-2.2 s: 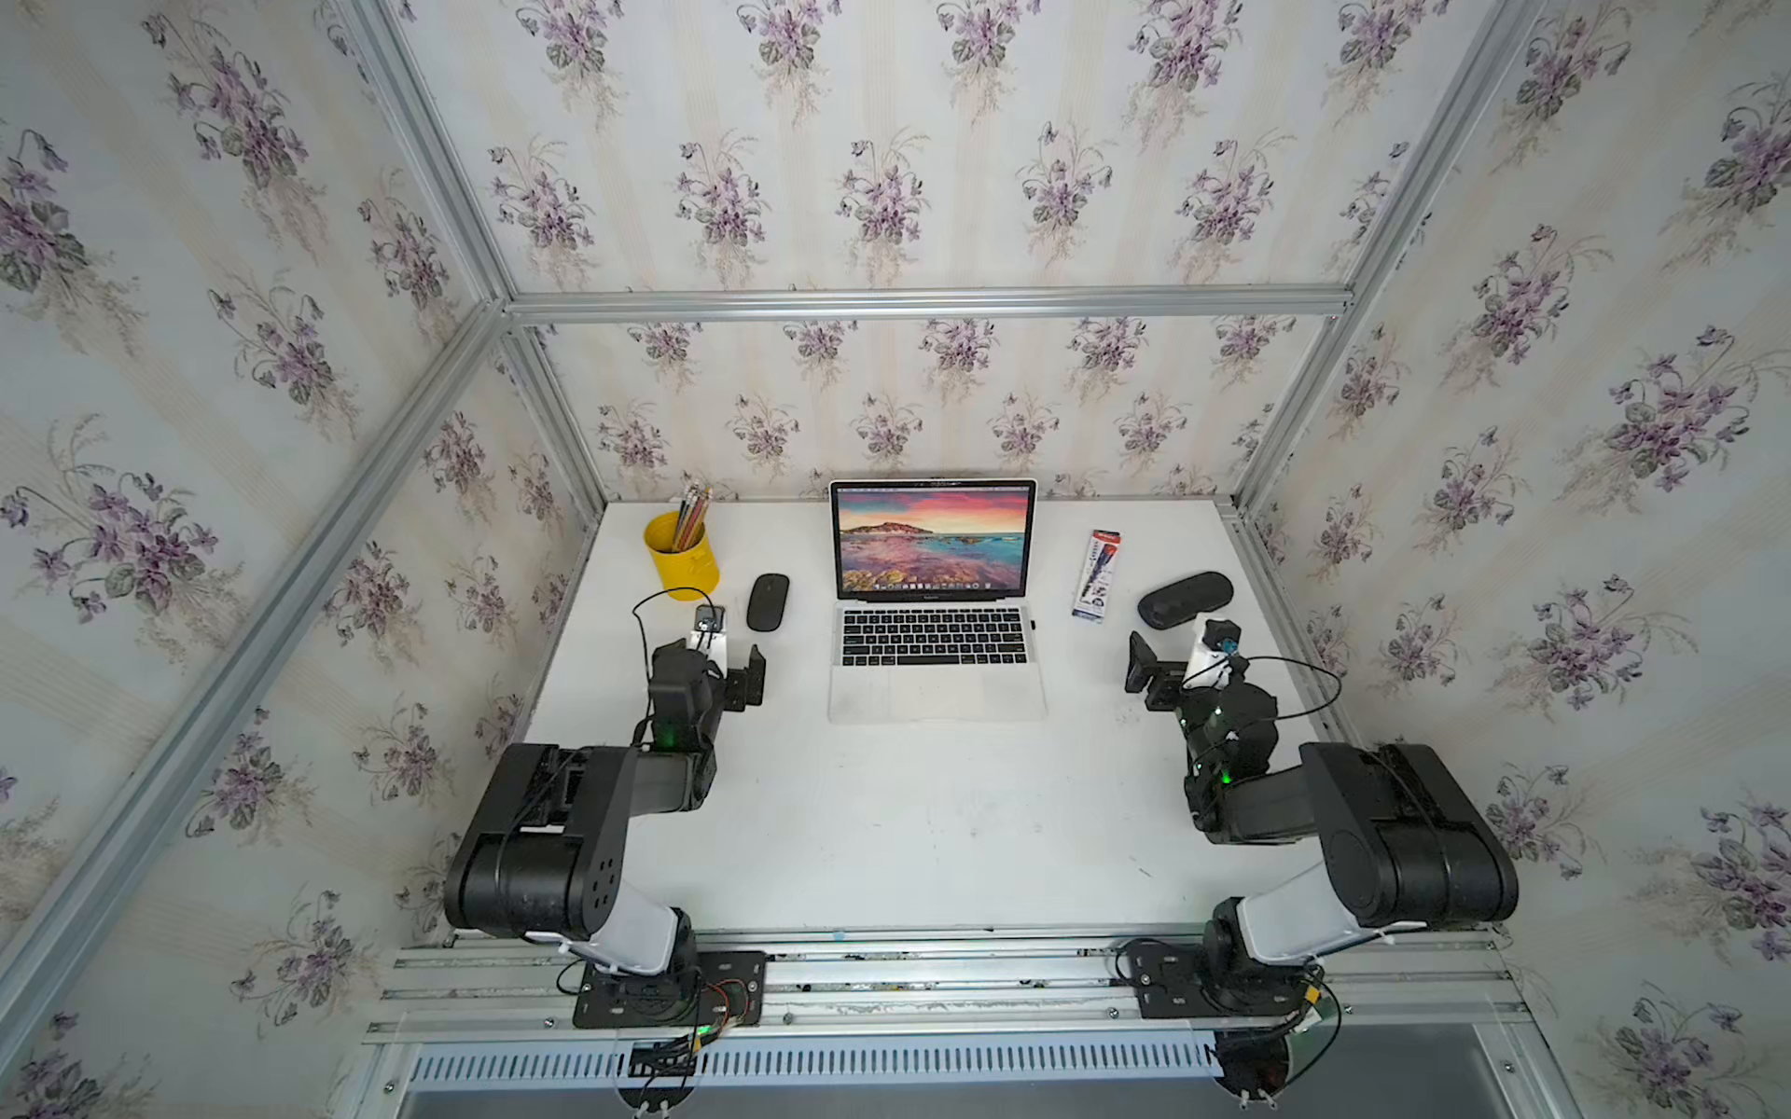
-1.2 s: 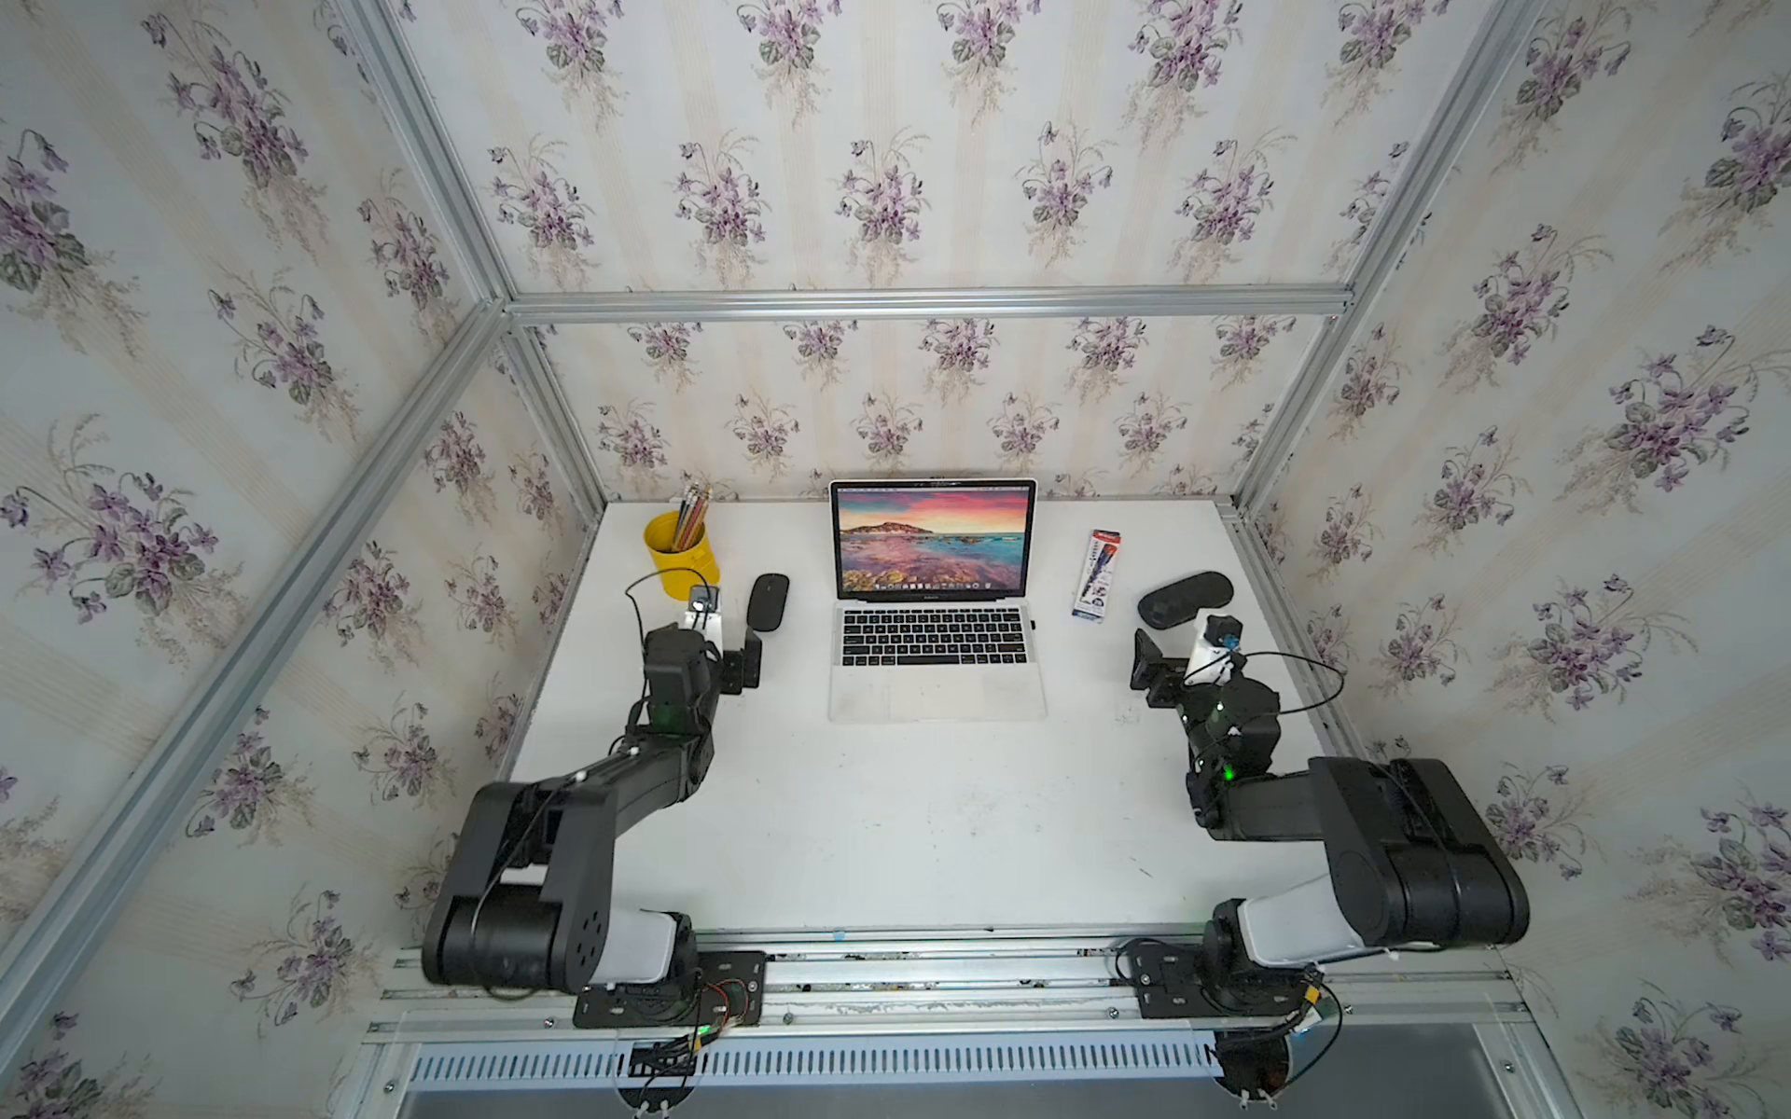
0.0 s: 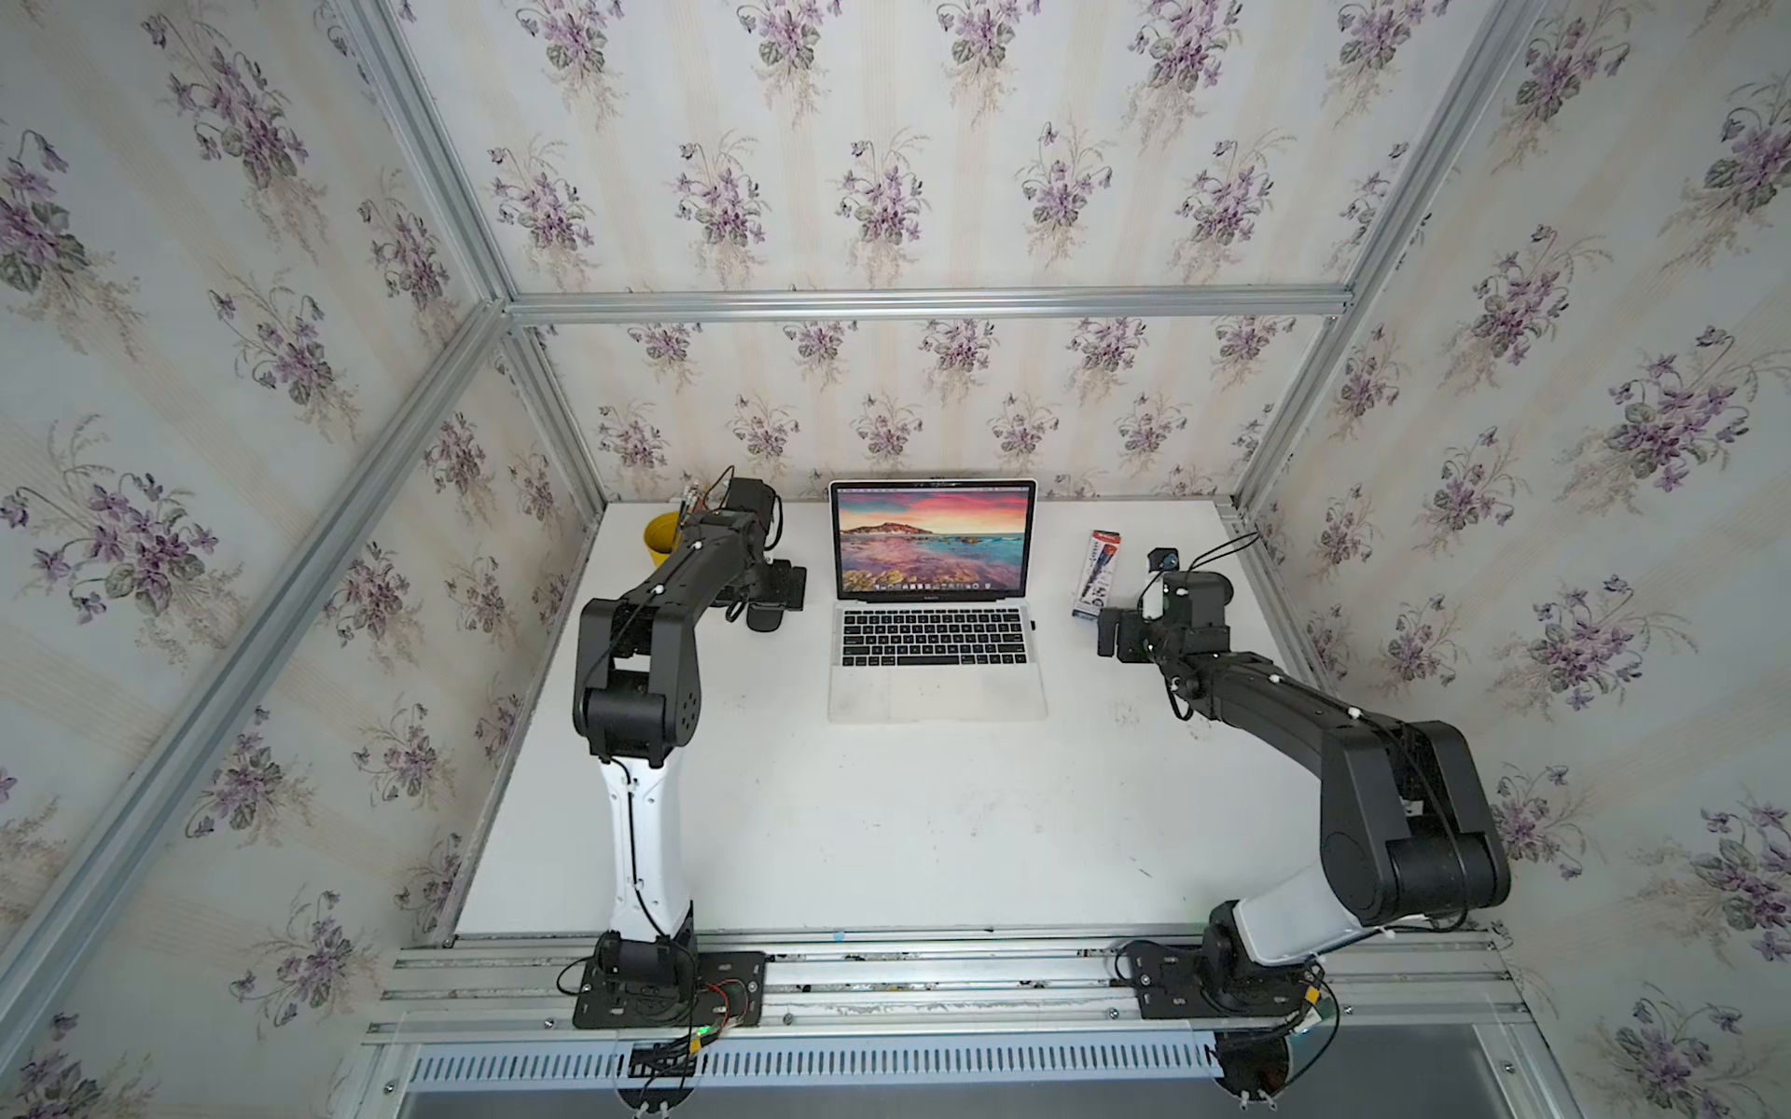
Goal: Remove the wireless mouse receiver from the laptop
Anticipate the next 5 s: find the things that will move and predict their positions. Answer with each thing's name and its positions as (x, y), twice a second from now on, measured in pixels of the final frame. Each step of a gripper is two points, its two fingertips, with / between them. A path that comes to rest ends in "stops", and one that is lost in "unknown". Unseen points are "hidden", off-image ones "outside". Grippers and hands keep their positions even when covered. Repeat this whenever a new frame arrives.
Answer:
black wireless mouse: (767, 601) (767, 601) (767, 601) (765, 603) (781, 606) (854, 639) (937, 697) stops
robot's left gripper: (736, 600)/(795, 602) (738, 604)/(796, 608) (749, 609)/(790, 611) (747, 615)/(782, 618) (740, 608)/(778, 610) (867, 659)/(898, 664) (931, 712)/(958, 715) (949, 729)/(978, 732) stops
robot's right gripper: (1101, 618)/(1167, 619) (1098, 623)/(1163, 623) (1097, 626)/(1161, 626) (1099, 626)/(1162, 627) (1092, 612)/(1156, 607) (984, 685)/(1028, 624) (967, 727)/(980, 652) (964, 739)/(972, 671) (968, 746)/(975, 683) (962, 744)/(969, 698) (956, 726)/(960, 705)

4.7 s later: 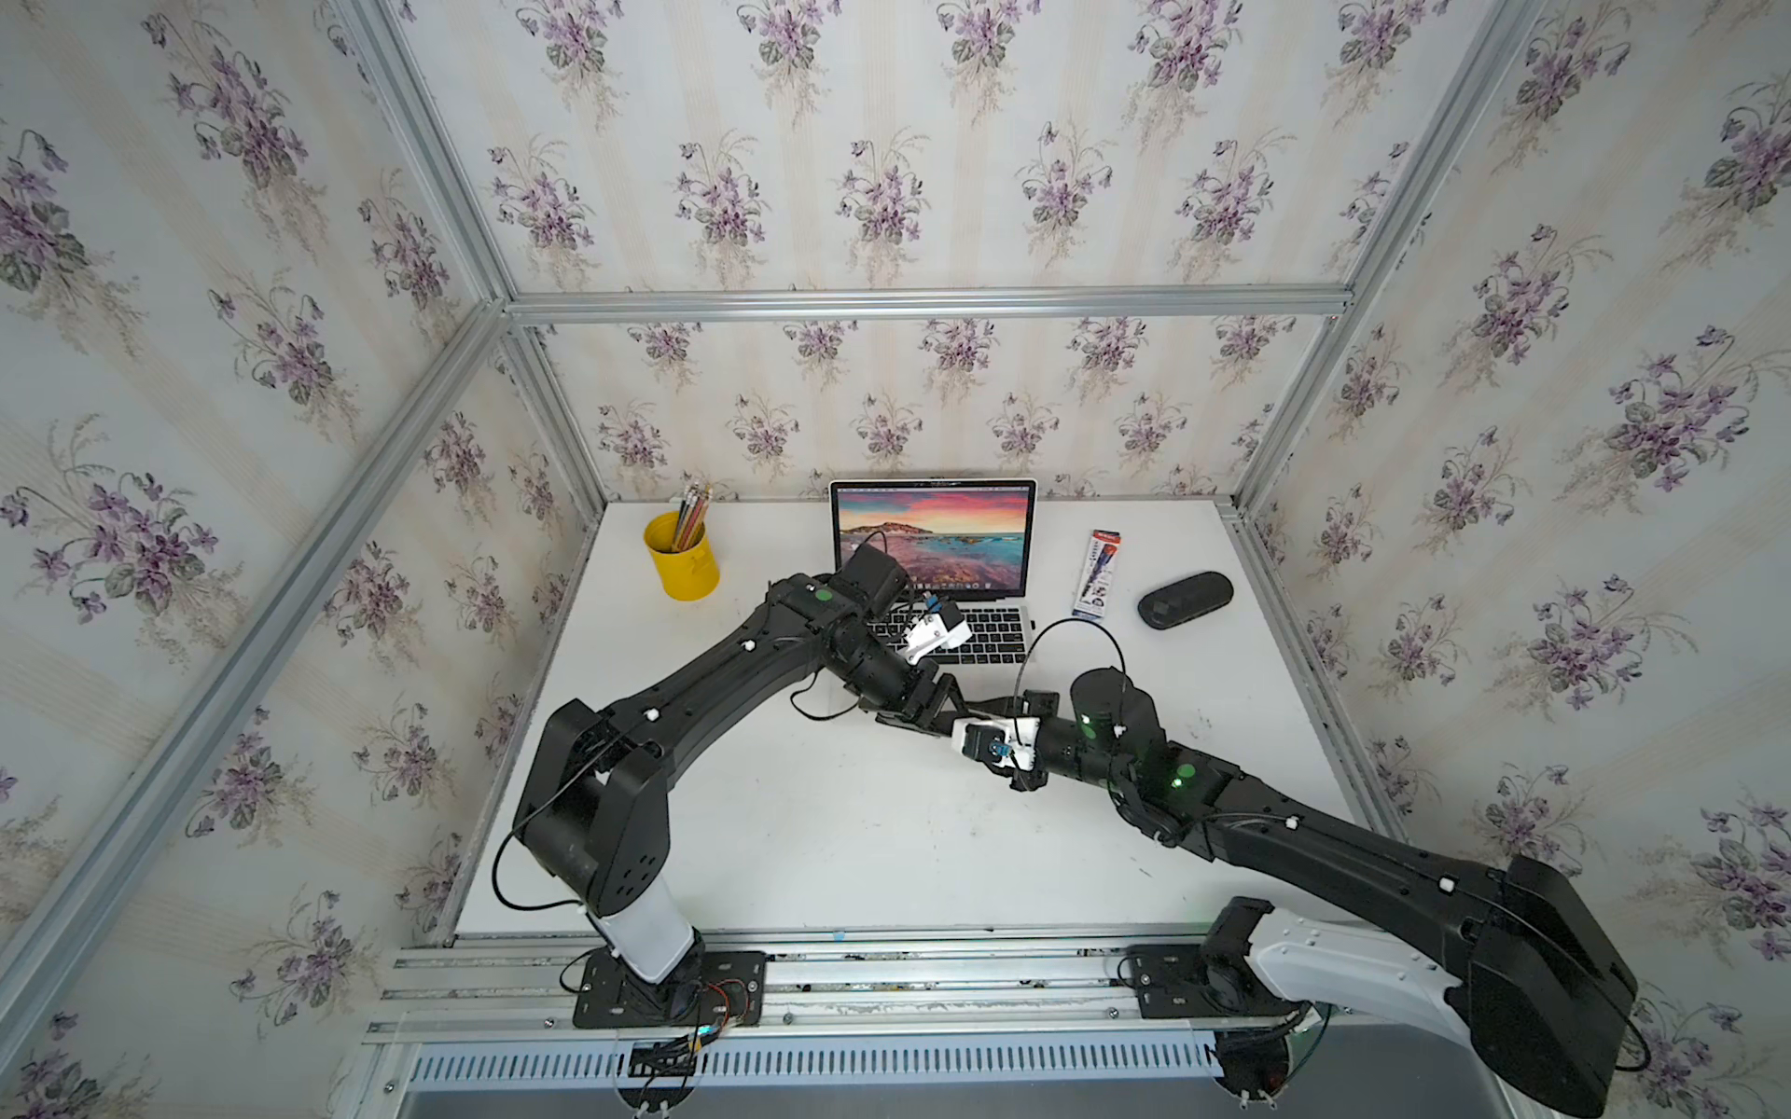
black wireless mouse: (937, 705) (937, 705) (936, 760) (935, 816) (932, 797) (956, 766) stops
robot's left gripper: (945, 731)/(975, 735) (930, 715)/(971, 727) (765, 670)/(841, 685) (744, 669)/(821, 682) (767, 674)/(840, 693) (783, 697)/(854, 722) (878, 757)/(878, 758) (933, 771)/(935, 772) (928, 765)/(929, 766) (927, 758)/(928, 759) (926, 740)/(928, 741)
robot's right gripper: (959, 735)/(963, 703) (956, 727)/(959, 706) (936, 772)/(937, 753) (936, 835)/(937, 821) (931, 820)/(937, 792) (959, 778)/(977, 735) (978, 719)/(980, 716) (984, 734)/(985, 731) (987, 739)/(989, 736) (986, 770)/(988, 767) (987, 752)/(988, 750)

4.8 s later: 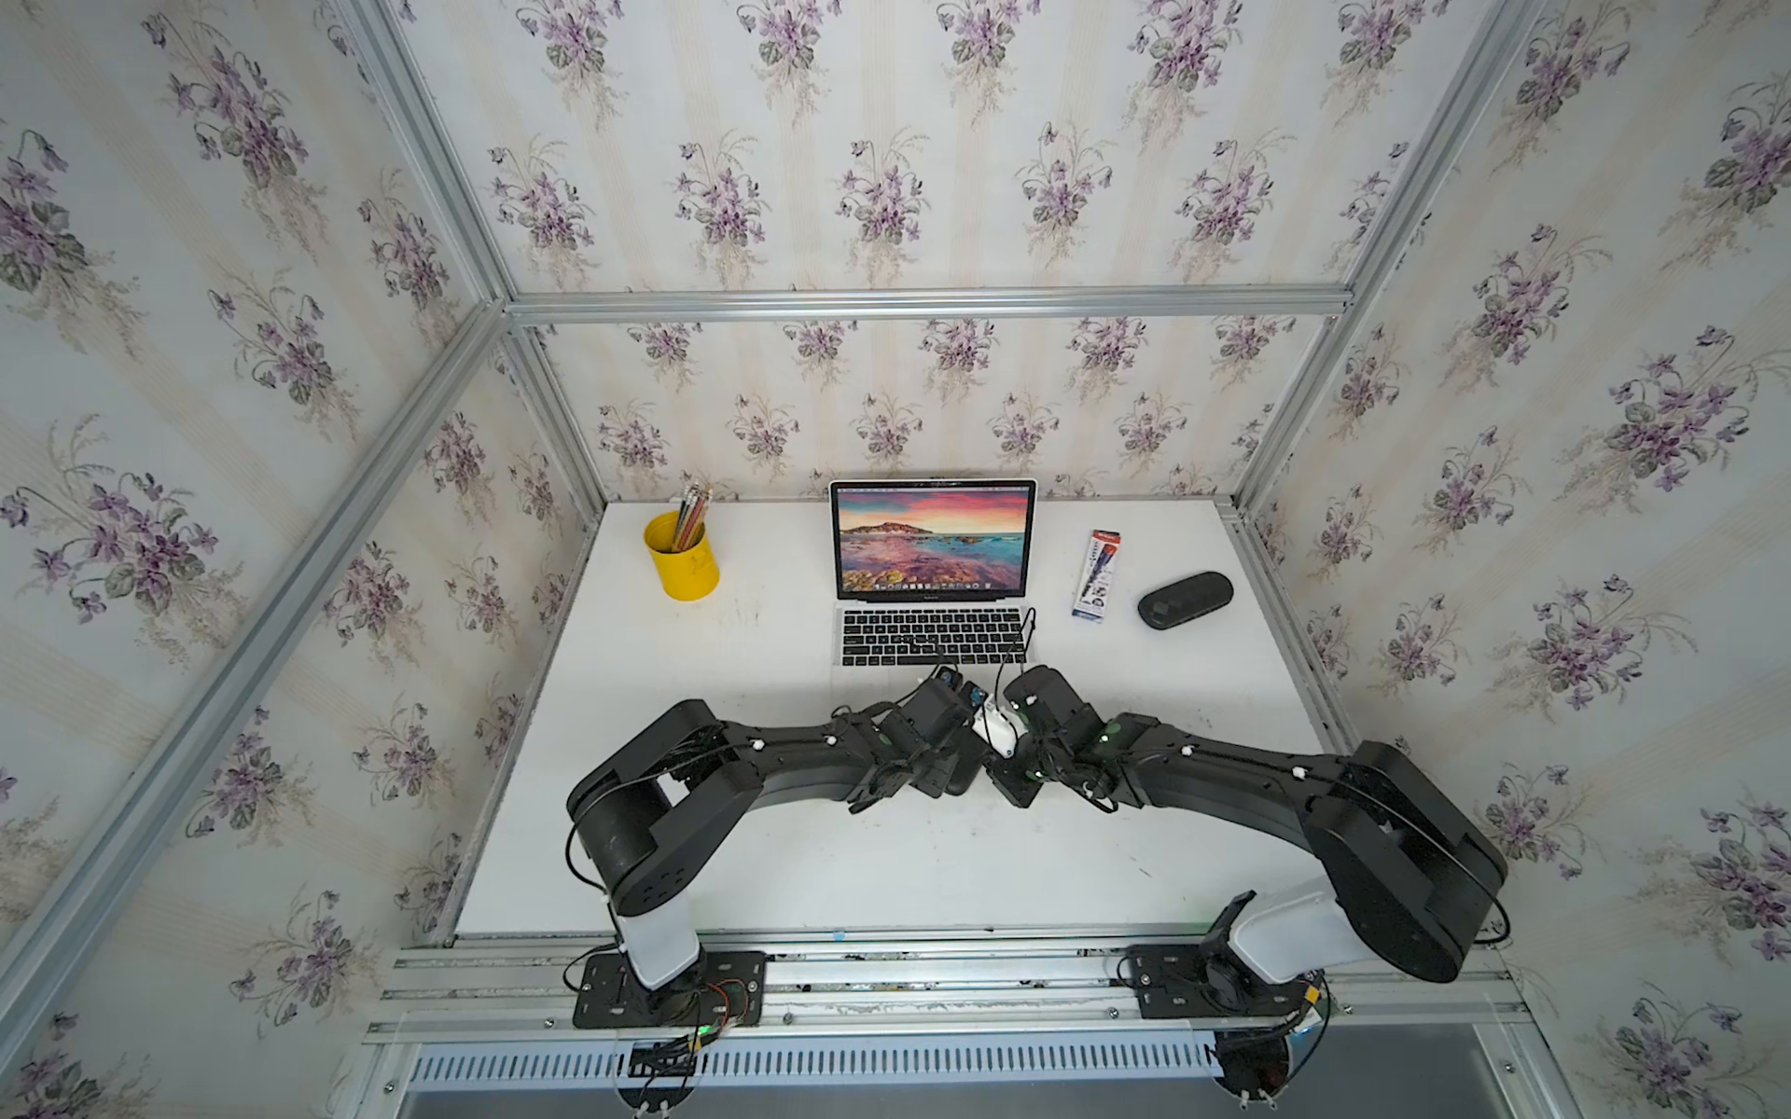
robot's left gripper: (930, 752)/(931, 753) (932, 720)/(933, 721) (940, 732)/(941, 733) (961, 733)/(962, 733) (980, 733)/(981, 734) (978, 723)/(994, 735) (873, 638)/(938, 659) (806, 675)/(872, 675) (802, 695)/(868, 693) stops
robot's right gripper: (984, 762)/(986, 760) (997, 739)/(999, 737) (1069, 674)/(1072, 673) (1078, 664)/(1081, 663) (1081, 645)/(1084, 644) (1097, 582)/(1099, 581) (1054, 590)/(1059, 576) (1045, 624)/(1045, 611) (1043, 635)/(1041, 613) (1034, 640)/(1032, 625) (1032, 640)/(1030, 630)

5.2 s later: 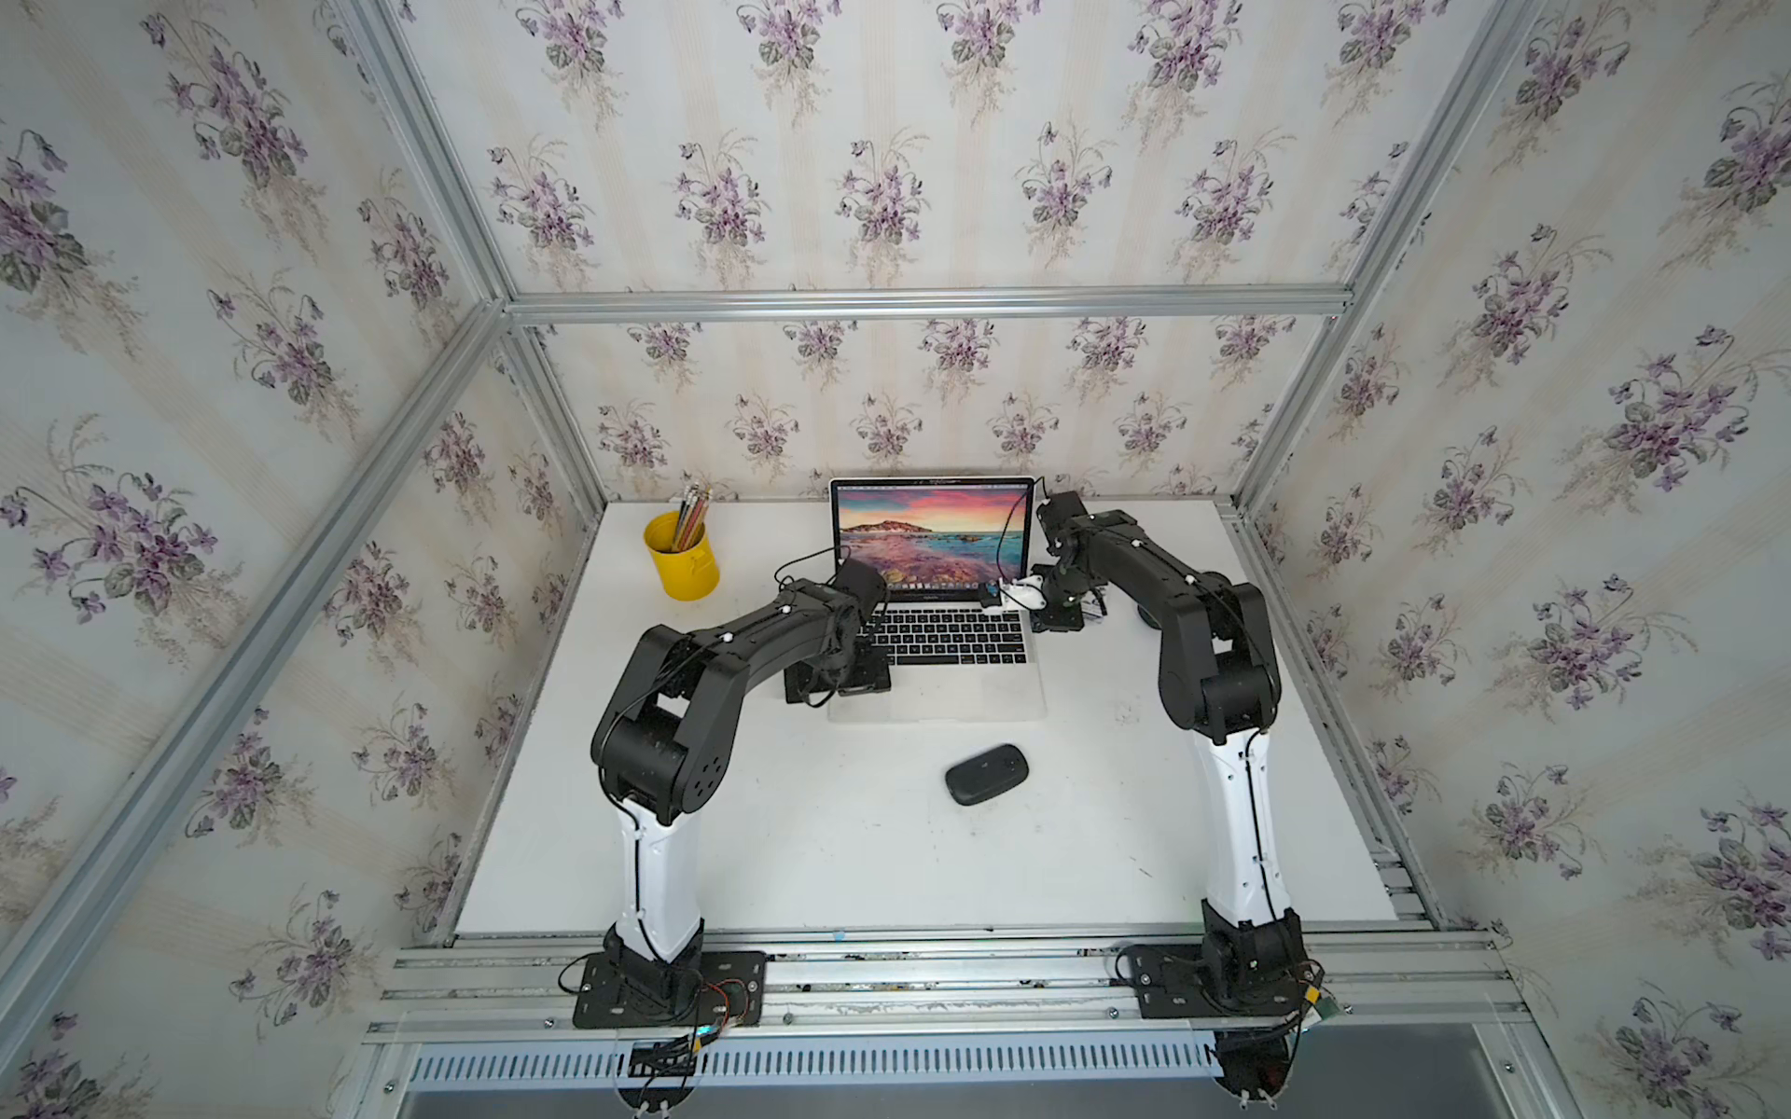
robot's left gripper: (808, 705)/(870, 698) (813, 702)/(875, 693) (815, 699)/(877, 690) (815, 699)/(877, 690) (783, 693)/(849, 689) (760, 690)/(830, 685) (755, 697)/(826, 690) stops
robot's right gripper: (1032, 640)/(1030, 631) (1031, 640)/(1030, 631) (1038, 638)/(1036, 630) (1054, 633)/(1053, 625) (1061, 634)/(1060, 625) (1016, 698)/(1014, 688) (1016, 747)/(1013, 736) (1020, 755)/(1016, 744) stops

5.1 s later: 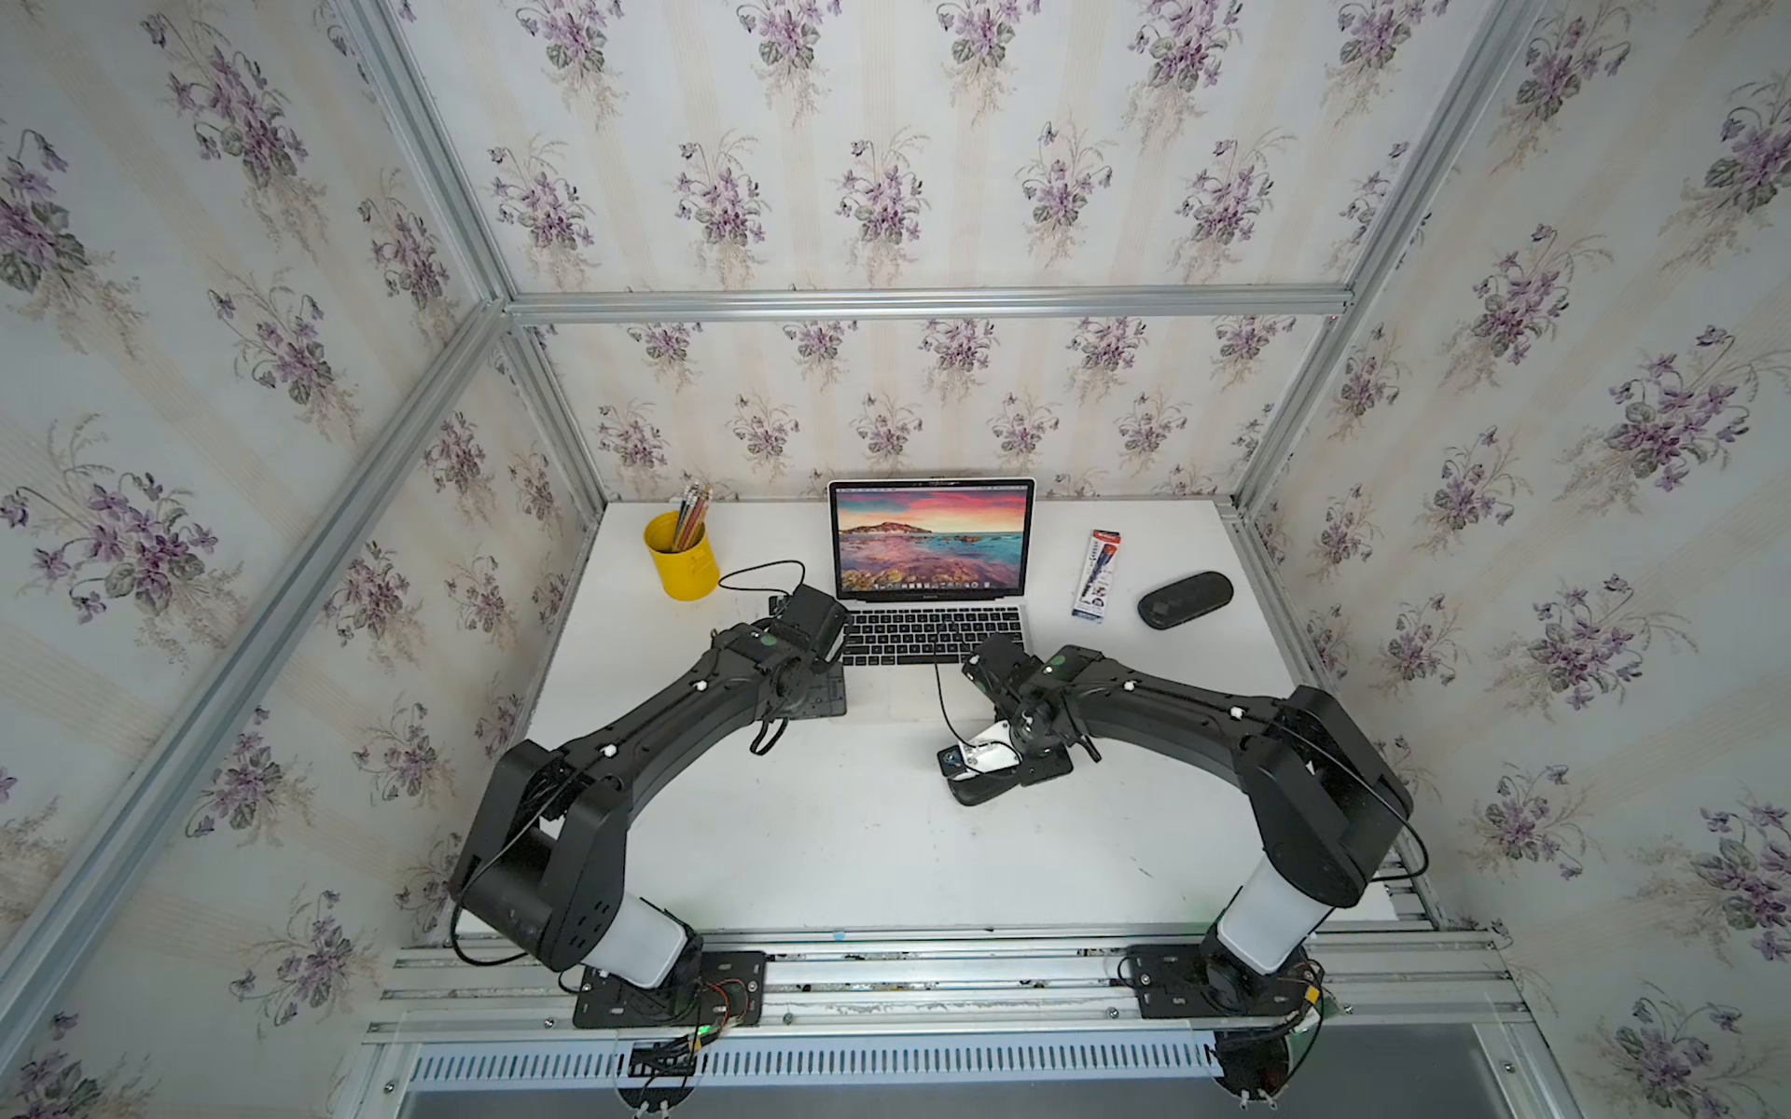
robot's left gripper: (754, 702)/(824, 697) (754, 702)/(824, 697) (754, 703)/(824, 697) (763, 692)/(833, 688) (910, 617)/(955, 663) (968, 712)/(984, 781) (965, 736)/(969, 805) (967, 740)/(970, 807) (966, 752)/(968, 802) stops
robot's right gripper: (1025, 761)/(1022, 751) (1026, 764)/(1023, 754) (1034, 783)/(1017, 736) (1039, 763)/(1026, 710) (1016, 677)/(1058, 645) (1059, 704)/(1097, 699) (1090, 720)/(1116, 721) (1080, 723)/(1103, 723) (1078, 723)/(1100, 723) (1057, 761)/(1065, 761) (1032, 760)/(1037, 760)

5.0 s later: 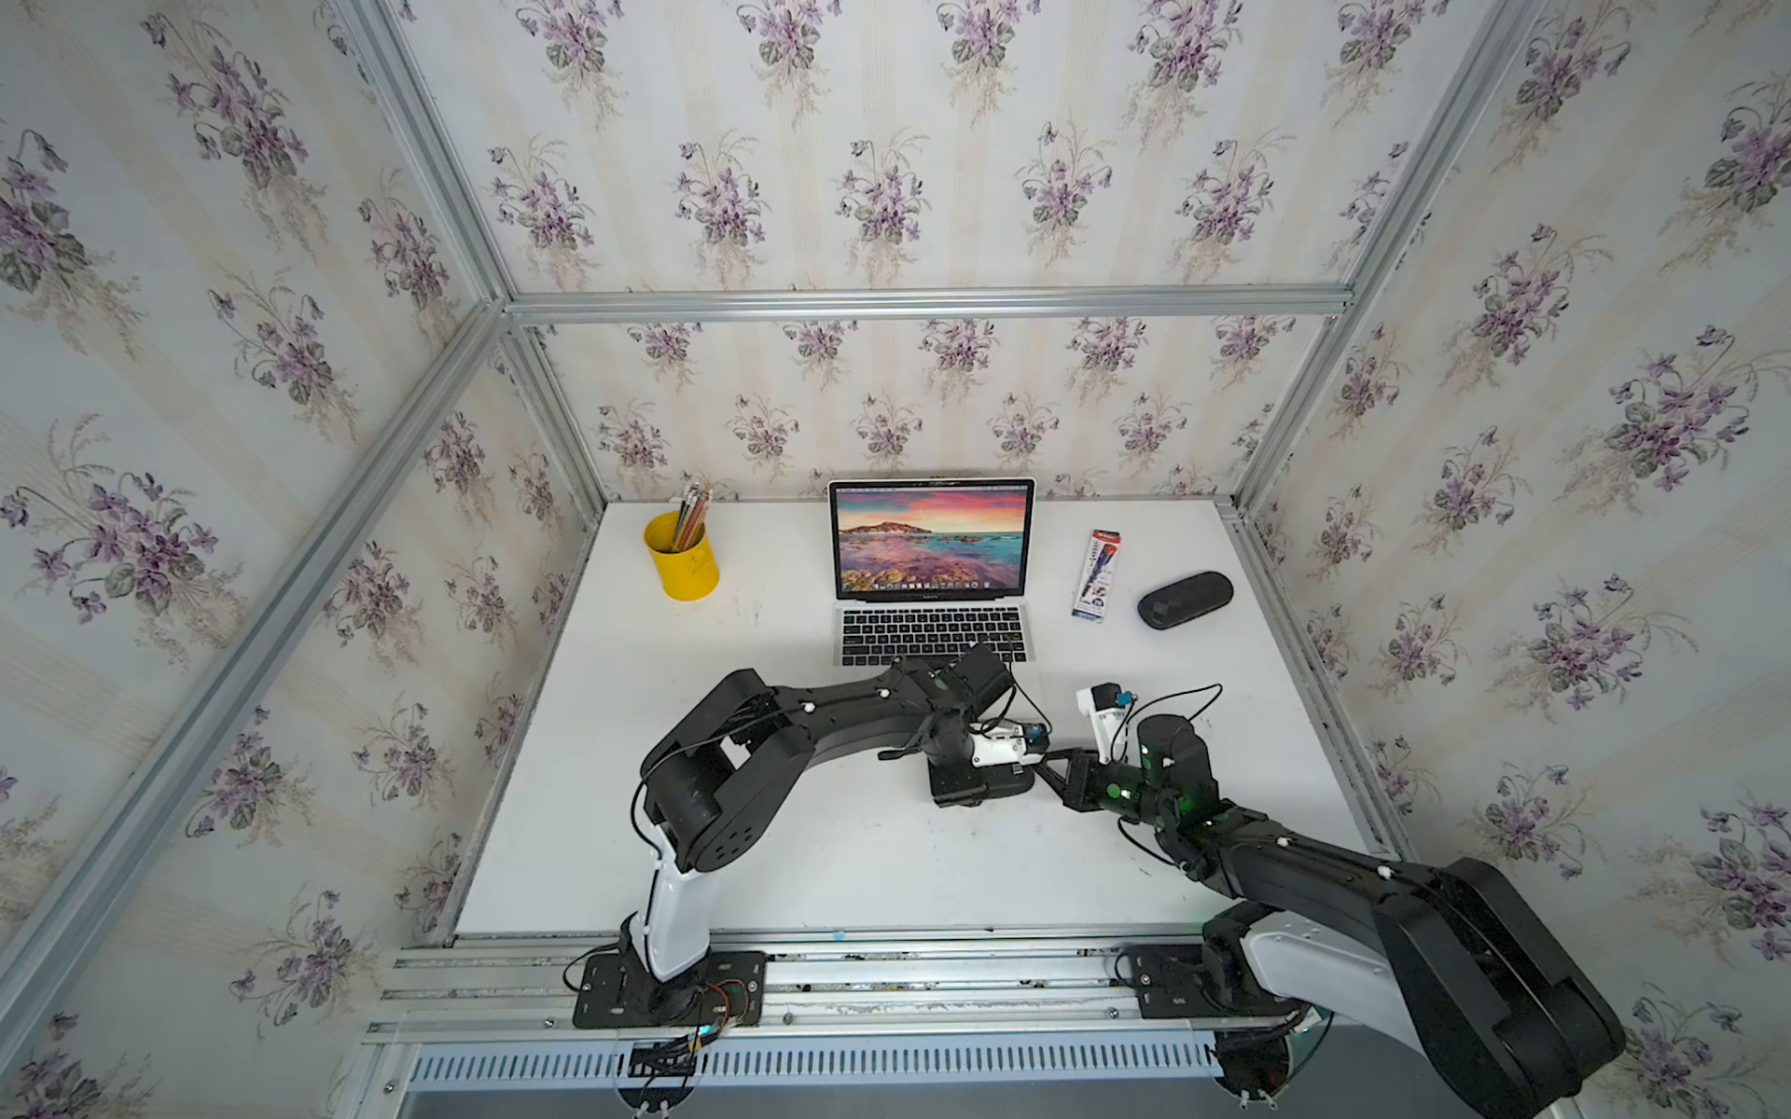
black wireless mouse: (993, 775) (993, 775) (993, 775) (993, 767) (987, 763) (978, 760) (965, 752) (976, 740) (995, 737) (1006, 740) (1010, 747)
robot's left gripper: (969, 762)/(976, 805) (968, 761)/(976, 805) (968, 761)/(975, 805) (971, 766)/(976, 795) (961, 762)/(972, 797) (954, 749)/(968, 785) (929, 748)/(948, 783) (952, 731)/(972, 764) (968, 735)/(987, 769) (977, 742)/(995, 778) (984, 747)/(1001, 783)
robot's right gripper: (1031, 760)/(1036, 760) (1027, 759)/(1033, 759) (1027, 762)/(1032, 762) (1025, 752)/(1036, 752) (1068, 712)/(1099, 711) (1084, 670)/(1126, 660) (1067, 684)/(1108, 638) (1077, 767)/(1084, 721) (1050, 764)/(1051, 725) (1041, 763)/(1039, 724) (1038, 763)/(1035, 727)

